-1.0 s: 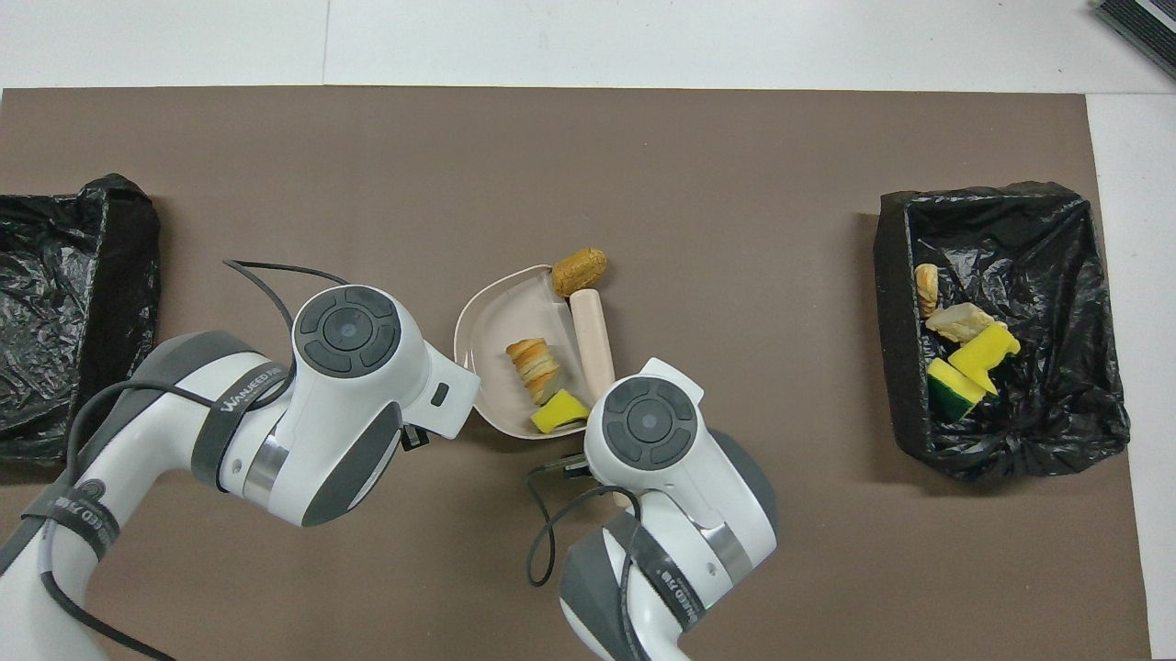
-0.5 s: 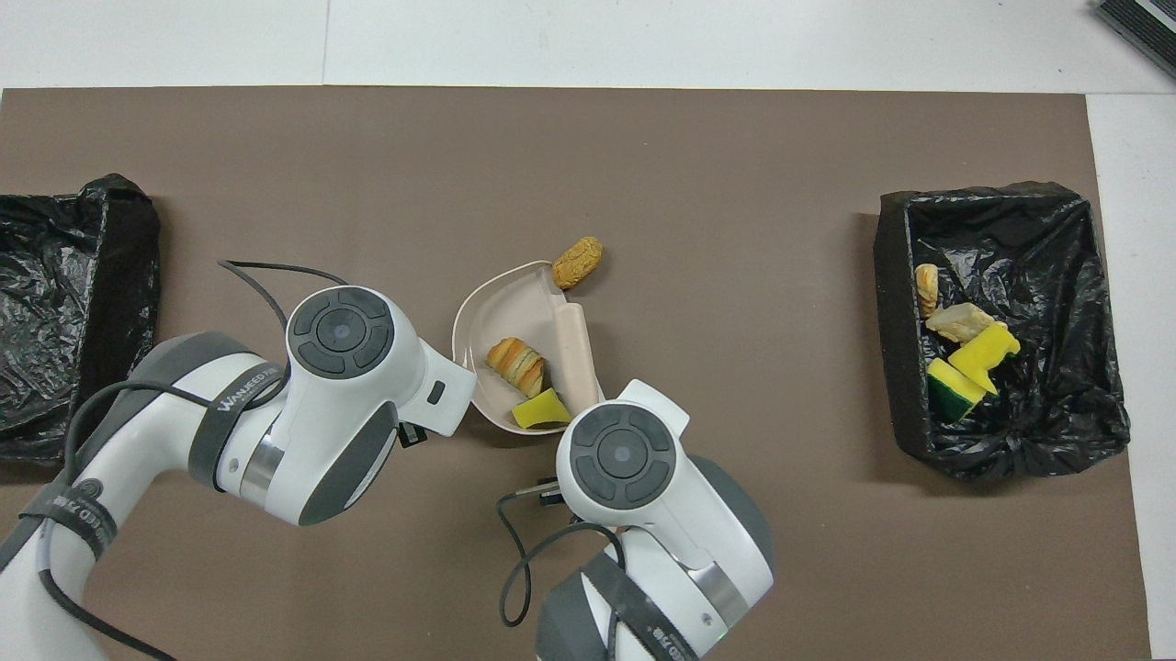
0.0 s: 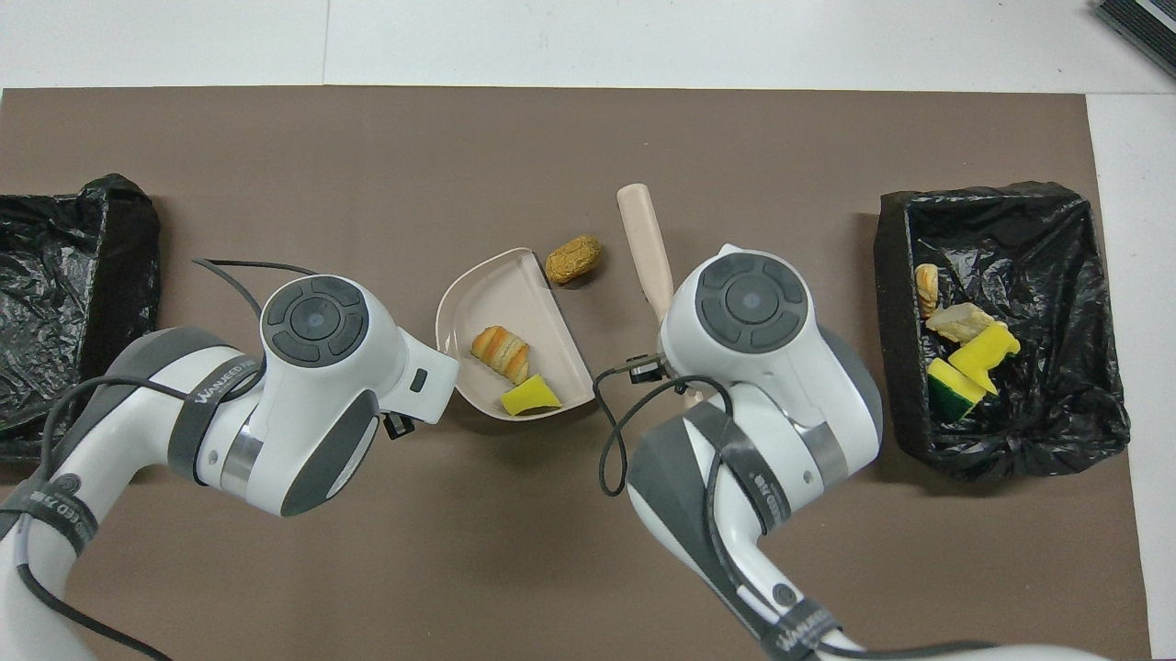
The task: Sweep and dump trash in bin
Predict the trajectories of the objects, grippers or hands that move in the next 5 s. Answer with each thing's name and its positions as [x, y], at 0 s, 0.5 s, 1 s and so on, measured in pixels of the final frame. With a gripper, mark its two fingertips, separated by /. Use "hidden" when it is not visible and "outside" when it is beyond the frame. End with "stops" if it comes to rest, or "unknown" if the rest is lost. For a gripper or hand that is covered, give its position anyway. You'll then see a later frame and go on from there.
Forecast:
beige dustpan: [489, 345] [489, 345] [481, 342] [455, 329] [407, 309] [277, 277] [121, 299] [46, 306] [3, 304] hidden hidden
beige hand brush: [661, 299] [607, 323] [578, 342] [613, 351] [612, 379] [530, 461] [506, 518] [510, 528] stops
brown nugget: [573, 259] [526, 282] [486, 296] [462, 283] [422, 264] [304, 230] [158, 250] [64, 263] [10, 263] [40, 239] [40, 239]
striped croissant piece: [502, 353] [501, 351] [492, 348] [464, 337] [418, 320] [293, 288] [144, 310] hidden hidden [6, 322] [4, 325]
yellow sponge piece: [529, 395] [524, 395] [513, 392] [486, 383] [440, 369] [309, 342] [156, 368] hidden hidden [8, 377] [4, 380]
robot's left gripper: [396, 399]/[387, 377] [396, 399]/[386, 377] [397, 398]/[388, 376] [371, 379]/[364, 356] [293, 348]/[289, 324] [143, 304]/[141, 278] outside outside outside outside outside
robot's right gripper: [689, 364]/[669, 369] [655, 318]/[637, 323] [594, 403]/[576, 410] [647, 398]/[626, 403] [637, 467]/[614, 468] [534, 540]/[511, 538] [507, 598]/[487, 597] [523, 597]/[503, 597] [526, 599]/[503, 599] [538, 581]/[500, 578] [599, 496]/[523, 486]

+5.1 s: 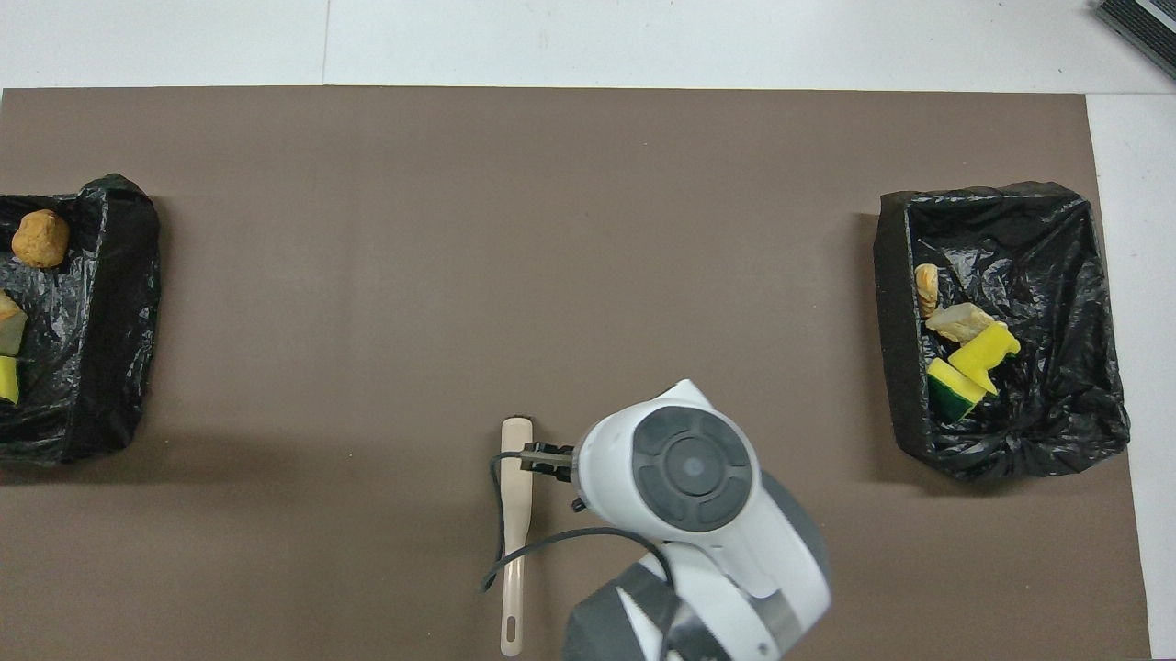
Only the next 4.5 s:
beige dustpan: hidden [7, 270] [96, 235] [279, 214] [429, 240] [503, 279] [514, 296] stops
robot's left gripper: outside outside outside [182, 299]/[160, 278] [408, 317]/[384, 310] [525, 360]/[501, 360] [523, 371]/[472, 373] [396, 277]/[320, 282] [224, 266]/[139, 264] [143, 314]/[44, 304]
robot's right gripper: [625, 476]/[548, 463] [824, 429]/[741, 401] [1020, 388]/[937, 361] [1104, 334]/[1013, 310] [1143, 297]/[1035, 280] [1112, 302]/[997, 294] [1098, 322]/[986, 314] stops

